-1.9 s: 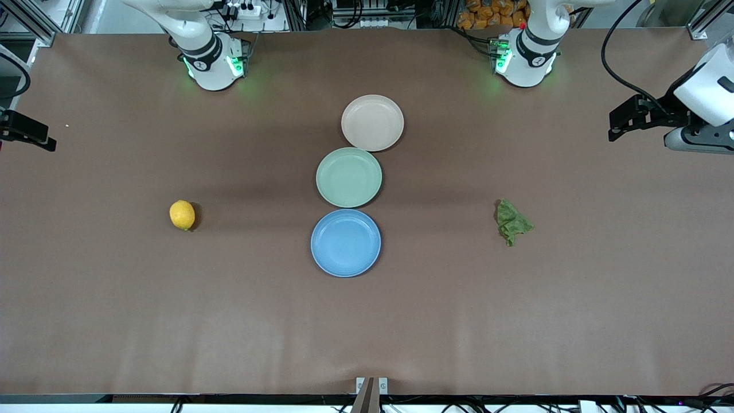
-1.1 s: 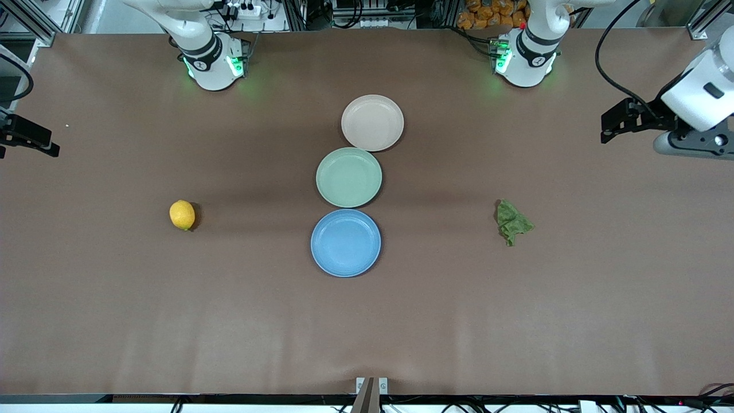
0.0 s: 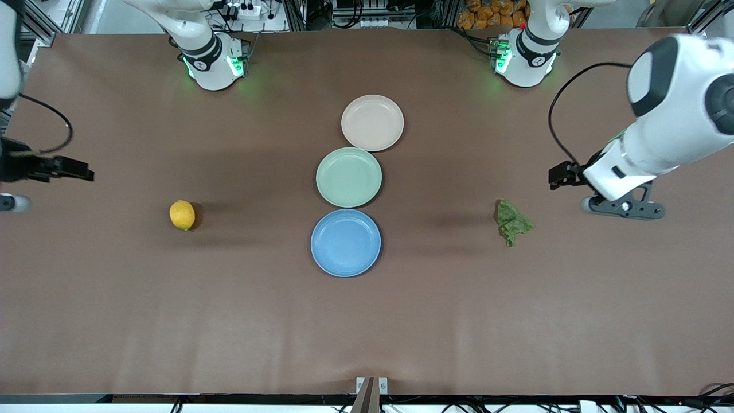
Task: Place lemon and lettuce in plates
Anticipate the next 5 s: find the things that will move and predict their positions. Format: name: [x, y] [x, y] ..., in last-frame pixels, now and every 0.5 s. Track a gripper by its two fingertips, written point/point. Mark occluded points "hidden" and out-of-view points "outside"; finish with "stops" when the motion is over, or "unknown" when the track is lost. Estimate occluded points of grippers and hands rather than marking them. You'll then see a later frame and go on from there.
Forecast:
yellow lemon: [182, 215] [182, 215] [182, 215] [182, 215] [182, 215] [180, 215] [168, 217] [186, 232] [262, 239] [325, 236] [343, 236]
robot's left gripper: [554, 186]/[595, 191] [518, 193]/[552, 198] [499, 213]/[530, 218] [496, 221]/[525, 225] [495, 220]/[524, 225] [502, 222]/[516, 224] [509, 226]/[510, 226] [485, 211]/[486, 212] [453, 175]/[454, 175] [416, 142]/[418, 142] [387, 120]/[388, 120]
robot's right gripper: [49, 177]/[90, 176] [98, 204]/[133, 202] [141, 213]/[173, 211] [156, 214]/[186, 213] [168, 219]/[197, 218] [176, 222]/[195, 222] [167, 222]/[185, 221] [177, 241]/[197, 237] [255, 247]/[275, 240] [326, 246]/[345, 242] [337, 246]/[355, 243]

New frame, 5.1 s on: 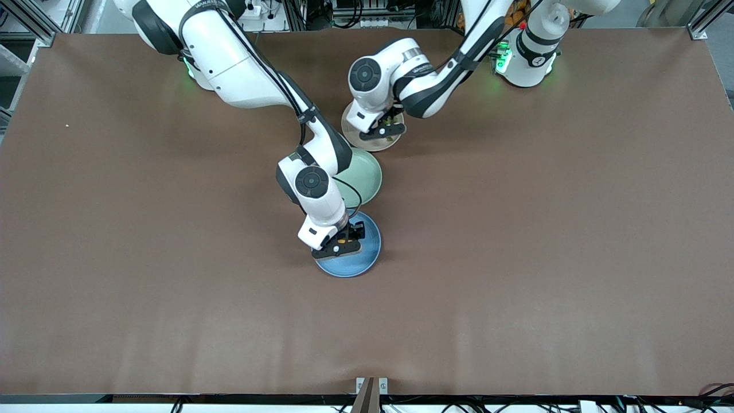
robot's left gripper: [383, 118]/[384, 118] [374, 114]/[381, 112] [364, 125]/[390, 119] [393, 179]/[422, 166] [442, 218]/[470, 201] [476, 228]/[506, 214] [519, 208]/[551, 202] [542, 197]/[579, 194] [572, 169]/[617, 170] [592, 136]/[643, 141] [596, 135]/[648, 140]
robot's right gripper: [336, 247]/[356, 243] [317, 256]/[348, 252] [272, 245]/[306, 238] [175, 239]/[208, 233] [101, 229]/[138, 227] [52, 179]/[97, 178] [60, 154]/[104, 154] [39, 155]/[83, 156] [34, 151]/[81, 152] [38, 150]/[85, 150] [41, 153]/[87, 154]

